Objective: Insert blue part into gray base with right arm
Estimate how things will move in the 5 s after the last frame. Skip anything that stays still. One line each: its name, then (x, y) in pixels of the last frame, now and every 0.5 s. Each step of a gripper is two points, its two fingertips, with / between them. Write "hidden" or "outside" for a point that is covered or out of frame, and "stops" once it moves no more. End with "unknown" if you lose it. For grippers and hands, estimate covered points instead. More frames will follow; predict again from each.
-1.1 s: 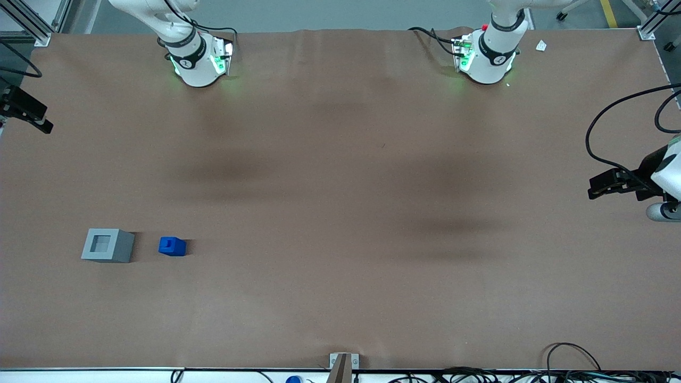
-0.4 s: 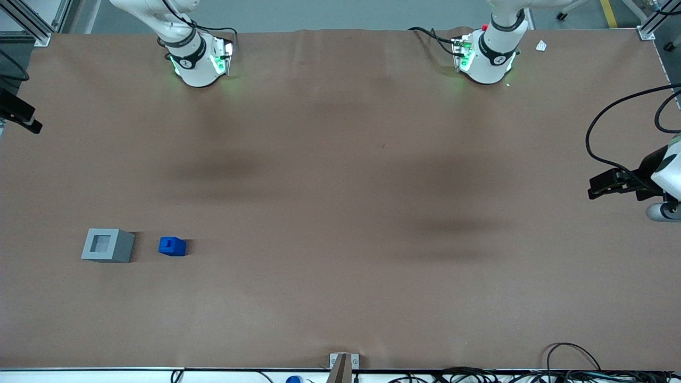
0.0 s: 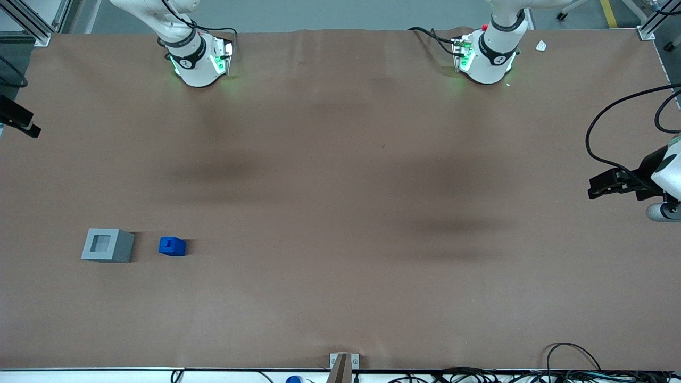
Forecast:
blue block part: (172, 247) (172, 247) (172, 247) (172, 247) (172, 247) (172, 247) (172, 247) (172, 247) (172, 247) (165, 244) (143, 240)
gripper: outside/(38, 135) (19, 172)/(58, 177) (75, 211)/(110, 212) (119, 234)/(150, 234) (141, 244)/(170, 243) (147, 242)/(176, 241) (155, 242)/(182, 242) (161, 242)/(180, 243) (161, 243)/(176, 243) (159, 242)/(174, 242) (127, 235)/(143, 236)

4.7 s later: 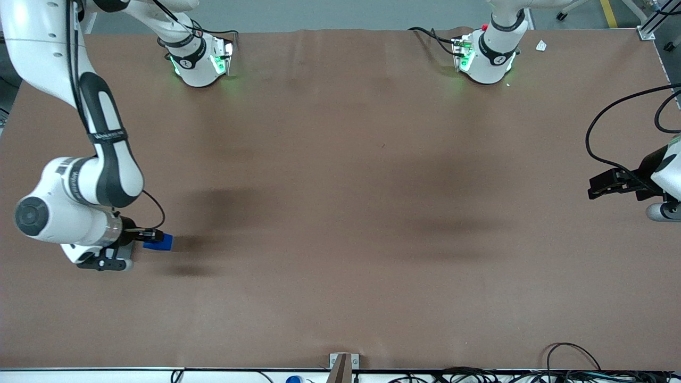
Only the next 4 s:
blue block part: (158, 242) (130, 239) (103, 236) (96, 237) (91, 241) stops
gripper: (147, 238)/(162, 238) (106, 235)/(122, 234) (89, 232)/(104, 232) (83, 233)/(99, 233) (76, 237)/(91, 237) (79, 240)/(94, 240) (72, 241)/(97, 241) (59, 230)/(88, 229) (29, 191)/(64, 195)

